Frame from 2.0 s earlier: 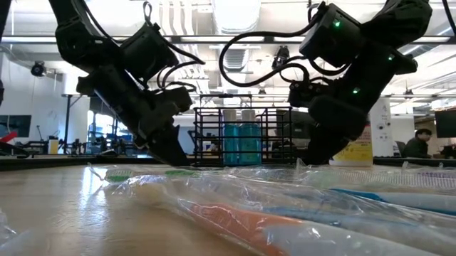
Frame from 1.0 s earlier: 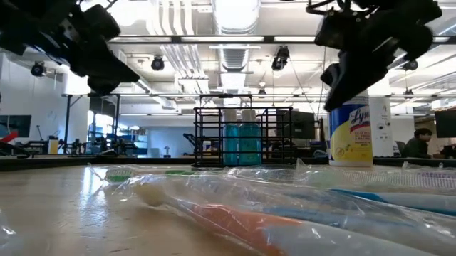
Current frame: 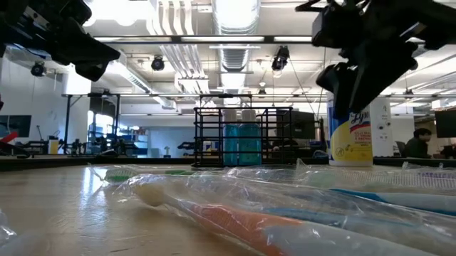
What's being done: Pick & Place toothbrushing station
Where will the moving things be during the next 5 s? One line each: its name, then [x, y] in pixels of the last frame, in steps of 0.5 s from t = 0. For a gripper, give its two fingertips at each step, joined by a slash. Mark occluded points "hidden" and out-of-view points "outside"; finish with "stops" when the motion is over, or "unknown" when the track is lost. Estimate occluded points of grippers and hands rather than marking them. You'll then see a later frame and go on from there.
wrapped pale green toothbrush: [354, 178] [353, 178] [352, 178] [335, 114] [287, 10] [265, 21] [266, 53] [266, 84] [267, 101] [268, 107] [269, 113]
robot's right gripper: [353, 111]/[337, 118] [379, 160]/[350, 164] [372, 197]/[352, 196] [323, 106]/[323, 106] outside outside [272, 33]/[272, 33] [263, 71]/[263, 71] [259, 98]/[259, 98] [264, 84]/[263, 89] [266, 65]/[265, 71]

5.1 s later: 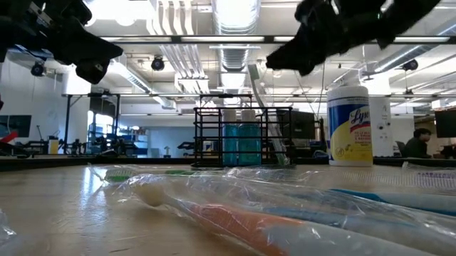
wrapped green and white toothbrush: [165, 175] [165, 175] [165, 175] [165, 175] [164, 175] [163, 175] [173, 117] [200, 24] [205, 15] stops
robot's left gripper: [120, 52]/[119, 51] [119, 51]/[119, 51] [119, 52]/[119, 51] [123, 46]/[123, 46] [125, 49]/[125, 48] [125, 49]/[124, 47] [125, 53]/[124, 51] [121, 68]/[120, 65] [126, 62]/[125, 60] [155, 22]/[152, 14] [195, 13]/outside
robot's right gripper: [267, 58]/[266, 63] [268, 4]/[264, 13] [224, 17]/[222, 24] [167, 100]/[165, 103] [143, 159]/[146, 156] [156, 179]/[156, 178] [125, 96]/[125, 96] outside outside outside outside

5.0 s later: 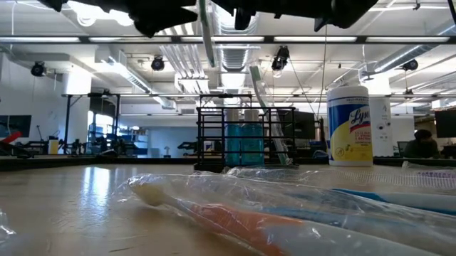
wrapped green and white toothbrush: [204, 16] [204, 15] [207, 16] [184, 15] [164, 25] [171, 44] [190, 66] [208, 88] [213, 100] [208, 106] [205, 110]
robot's left gripper: [195, 13]/outside [203, 11]/outside [205, 1]/[205, 0] outside [153, 15]/[152, 14] [182, 32]/[182, 31] [206, 53]/[206, 52] [214, 82]/[214, 81] [218, 104]/[218, 103] [218, 105]/[219, 102] [200, 58]/[199, 43]
robot's right gripper: outside outside outside outside outside [315, 21]/[314, 21] [321, 32]/[321, 32] [319, 26]/[319, 26] stops

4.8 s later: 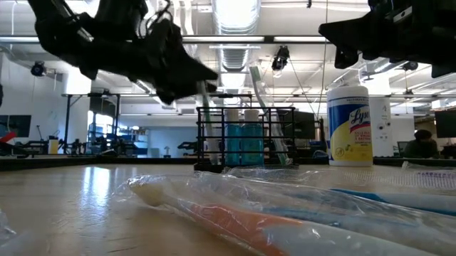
robot's left gripper: [215, 84]/[216, 72] [159, 32]/[153, 17] [128, 43]/[128, 42] [122, 45]/[122, 45] [117, 45]/[117, 45] [117, 51]/[116, 50] [114, 53]/[114, 53] [114, 53]/[114, 52] [111, 34]/[110, 33] [114, 43]/[114, 42] [114, 48]/[113, 48]
robot's right gripper: [319, 28]/[319, 28] [319, 28]/[319, 28] [319, 28]/[319, 28] [320, 20]/[320, 21] [341, 14]/[341, 14] [350, 23]/[350, 23] [345, 34]/[345, 34] [344, 36]/[344, 36] [332, 54]/[332, 54] [324, 69]/[324, 69] [326, 76]/[326, 76]

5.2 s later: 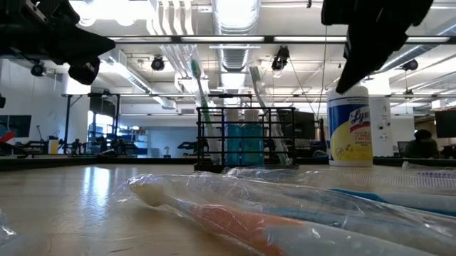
wrapped purple toothbrush: [439, 177] [439, 177] [439, 177] [440, 178] [441, 178] [426, 178] [394, 82] [361, 30] [301, 16] [286, 42] [266, 69]
robot's right gripper: [339, 93]/[339, 93] [381, 129]/[371, 129] outside outside outside [429, 184]/[428, 184] [366, 74]/[366, 75] outside outside [285, 28]/[285, 28] [262, 50]/[262, 50]

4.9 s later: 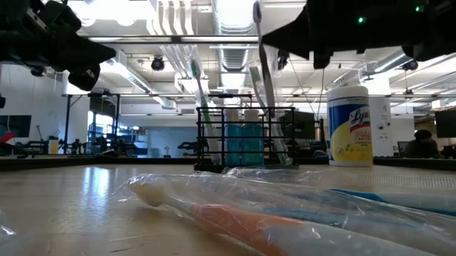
wrapped purple toothbrush: [266, 61] [265, 100] [268, 103] [271, 106] stops
robot's right gripper: [262, 40]/[262, 40] [261, 84]/[261, 84] [262, 96]/[262, 96] [256, 90]/[260, 92] [261, 46]/[267, 54] [353, 33]/[354, 43] outside outside outside outside outside

